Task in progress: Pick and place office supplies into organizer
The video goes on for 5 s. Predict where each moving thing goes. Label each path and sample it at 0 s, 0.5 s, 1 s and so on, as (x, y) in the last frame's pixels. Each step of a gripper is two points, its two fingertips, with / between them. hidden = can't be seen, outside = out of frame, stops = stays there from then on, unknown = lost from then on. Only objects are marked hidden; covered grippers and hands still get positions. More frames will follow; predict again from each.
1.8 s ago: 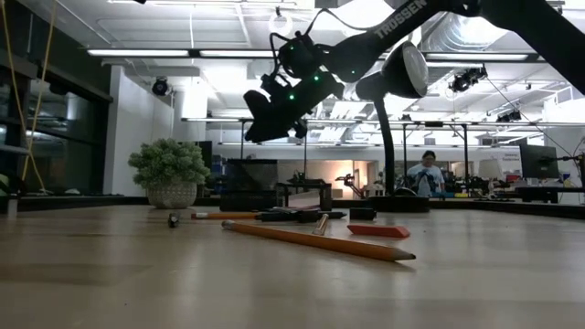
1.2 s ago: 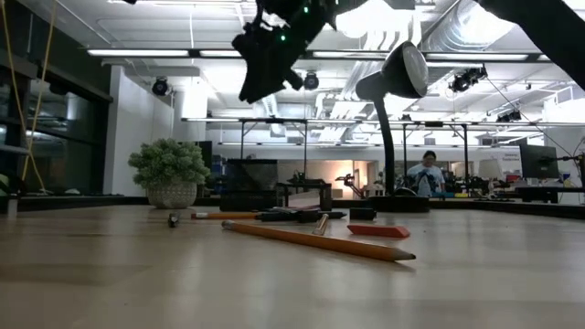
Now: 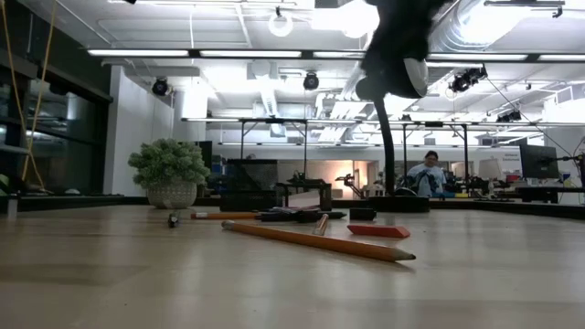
robot's left gripper: outside (165, 29)/(161, 23) (177, 79)/(181, 72) (192, 121)/(201, 117) (186, 139)/(199, 134) (164, 175)/(182, 173) (169, 182)/(184, 182) (188, 180)/(203, 179) (177, 190)/(193, 190) (171, 194)/(187, 195) (160, 203)/(177, 204)
robot's right gripper: (359, 68)/(363, 75) (430, 71)/(432, 79) (492, 64)/(485, 74) (499, 82)/(494, 90) (502, 91)/(494, 95) (492, 67)/(487, 73) (486, 61)/(482, 68) (478, 55)/(474, 61) (478, 55)/(474, 61) (474, 50)/(471, 57) (474, 50)/(471, 57)

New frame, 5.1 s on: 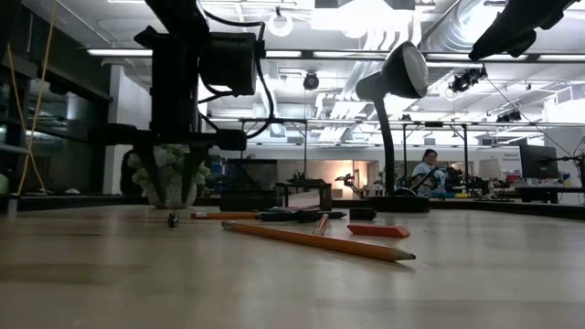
dark grey pen: (174, 219) (174, 219) (177, 218) (187, 207) (201, 186) (222, 161) (251, 126) (268, 110) (273, 125) (276, 134) (276, 136)
robot's left gripper: (165, 204)/(182, 205) (167, 225)/(184, 226) (187, 219)/(195, 219) (199, 211)/(205, 211) (213, 189)/(218, 189) (239, 153)/(243, 153) (264, 110)/(268, 110) (281, 91)/(284, 92) (287, 110)/(290, 111) (290, 123)/(293, 124) (289, 124)/(291, 125)
robot's right gripper: (474, 50)/(471, 57) (474, 50)/(470, 57) (473, 50)/(470, 57) (473, 51)/(469, 58) (473, 51)/(469, 58) (472, 51)/(469, 57) (470, 48)/(467, 55) (471, 40)/(467, 49) (464, 29)/(460, 39) (462, 30)/(459, 40) (457, 28)/(455, 38)

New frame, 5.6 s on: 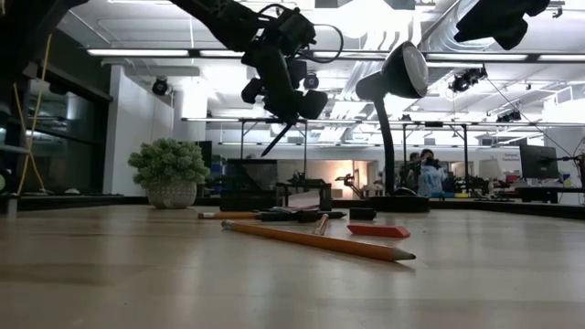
dark grey pen: (277, 139) (272, 143) (265, 143) (266, 136) (267, 125) (262, 133) (268, 155) (273, 168) stops
robot's left gripper: (291, 123)/(294, 123) (288, 127)/(291, 128) (284, 124)/(287, 125) (283, 120)/(286, 121) (276, 102)/(277, 102) (274, 107)/(276, 107) (268, 113)/(275, 113) (274, 104)/(286, 102) (308, 82)/(315, 77) (337, 33)/(341, 26) (318, 12)/(320, 5)
robot's right gripper: (457, 28)/(455, 38) (456, 29)/(454, 38) (456, 29)/(454, 38) (456, 29)/(454, 38) (456, 29)/(454, 39) (448, 26)/(447, 36) (446, 21)/(445, 31) (447, 21)/(445, 31) (449, 20)/(447, 31) (457, 22)/(453, 34) (455, 64)/(448, 73)

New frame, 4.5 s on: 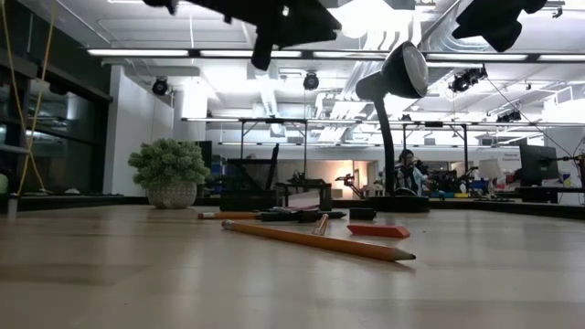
black pen: (300, 216) (300, 216) (300, 216) (300, 216) (300, 216) (300, 216) (300, 216) (300, 216) (304, 216) (308, 216) (296, 202)
robot's left gripper: (337, 33)/(341, 26) (318, 12)/(320, 5) (259, 52)/(259, 50) (238, 99)/(238, 99) (193, 127)/(192, 127) (181, 119)/(181, 119) (170, 112)/(169, 112) stops
robot's right gripper: (457, 22)/(453, 34) (455, 64)/(448, 73) (408, 85)/(404, 98) (379, 109)/(381, 122) (359, 111)/(354, 116) (340, 160)/(333, 161) (330, 199)/(320, 196) (335, 219)/(324, 217) (336, 220)/(333, 219) (351, 231)/(346, 230) (323, 205)/(321, 205)

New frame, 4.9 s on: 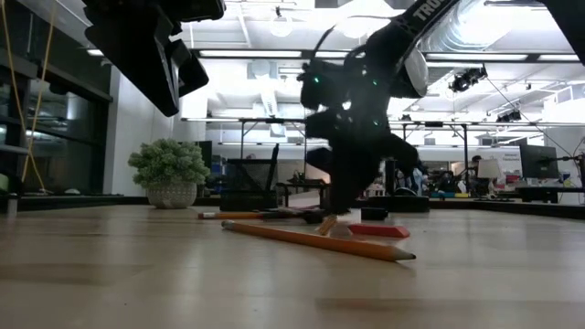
black pen: (301, 213) (279, 160) (280, 119) (259, 59) hidden hidden hidden hidden hidden hidden hidden
robot's left gripper: (167, 110)/(167, 110) (184, 116)/(183, 116) (216, 38)/(216, 38) outside outside outside outside outside outside outside outside
robot's right gripper: (334, 217)/(331, 216) (310, 166)/(308, 166) (311, 124)/(310, 125) (286, 66)/(286, 67) (272, 35)/(271, 36) (250, 12)/(250, 14) outside outside outside outside outside

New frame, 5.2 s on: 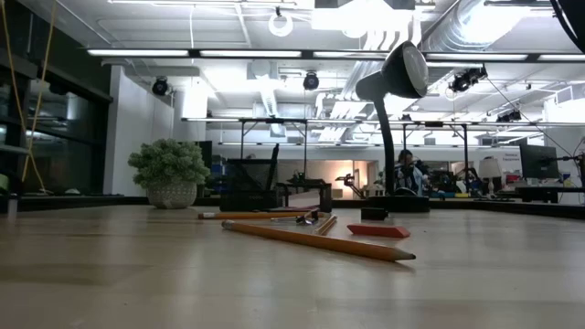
robot's left gripper: outside outside outside outside outside outside outside outside outside outside (265, 7)/(266, 6)
robot's right gripper: outside outside outside outside outside outside outside outside outside outside/(353, 6) (346, 7)/(348, 15)

